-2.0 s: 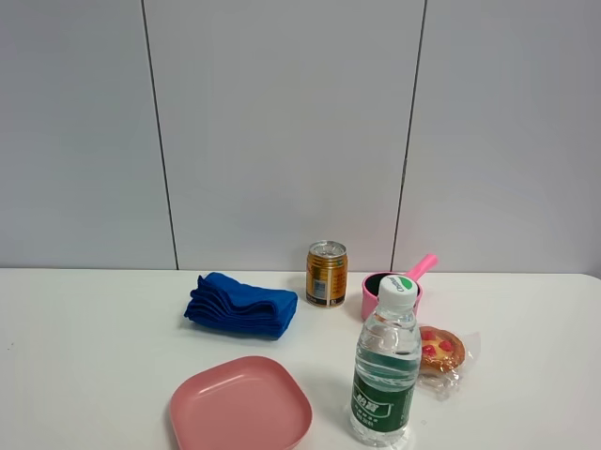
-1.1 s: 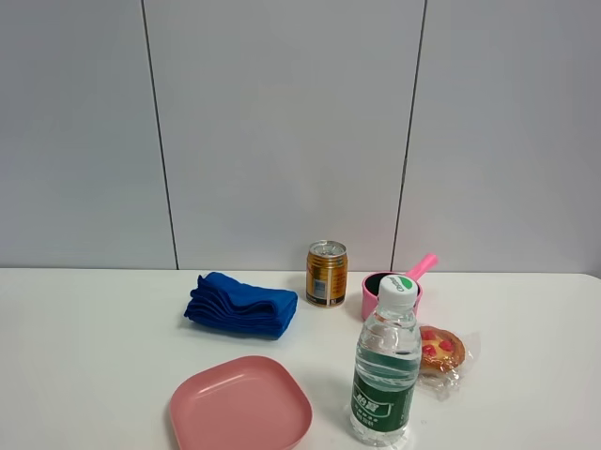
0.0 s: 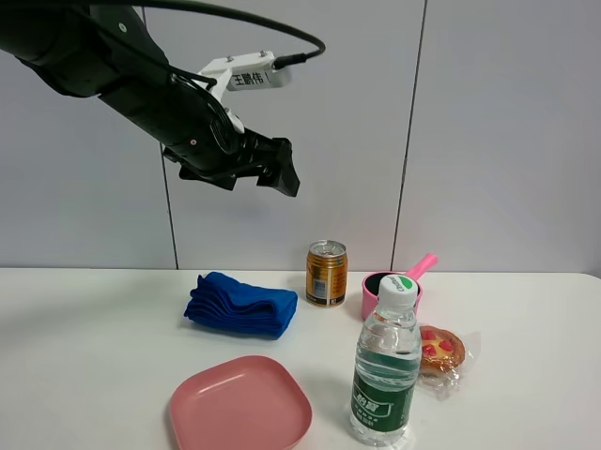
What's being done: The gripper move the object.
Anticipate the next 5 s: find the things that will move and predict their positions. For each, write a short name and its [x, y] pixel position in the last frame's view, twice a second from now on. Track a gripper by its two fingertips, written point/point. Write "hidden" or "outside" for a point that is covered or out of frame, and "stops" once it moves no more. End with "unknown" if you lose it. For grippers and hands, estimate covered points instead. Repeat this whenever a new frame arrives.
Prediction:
blue cloth: [240, 306] [240, 306] [240, 306] [240, 306] [240, 306] [240, 306] [239, 307] [239, 308] [202, 245] [99, 198] [45, 281]
black robot gripper: [295, 195]/[233, 188] [300, 241]/[277, 236] [272, 297]/[248, 286] [251, 312]/[228, 295] [240, 325]/[226, 300] [233, 331]/[226, 306] [226, 332]/[228, 310] [219, 333]/[230, 313] [216, 256]/[221, 240] [133, 202]/[121, 191] [70, 275]/[53, 263]

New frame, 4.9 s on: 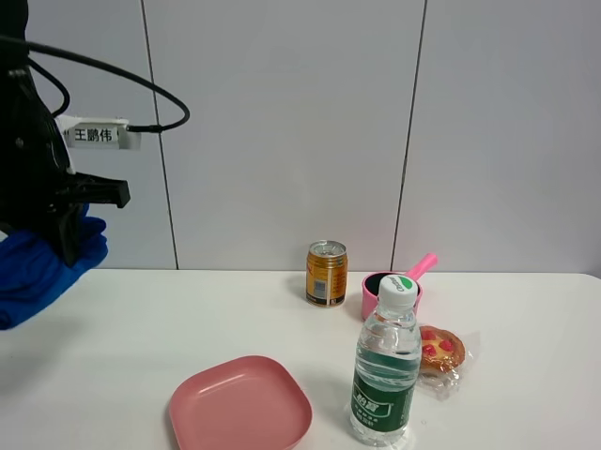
blue cloth: [45, 270] [43, 339] [54, 373] [60, 383] [66, 394] [76, 396] [86, 397] stops
black robot gripper: [70, 265]/[54, 254] [69, 325]/[51, 312] [88, 352]/[69, 339] [95, 360]/[75, 348] [102, 368]/[81, 357] [101, 313]/[56, 307] [100, 258]/[31, 257] outside outside outside outside

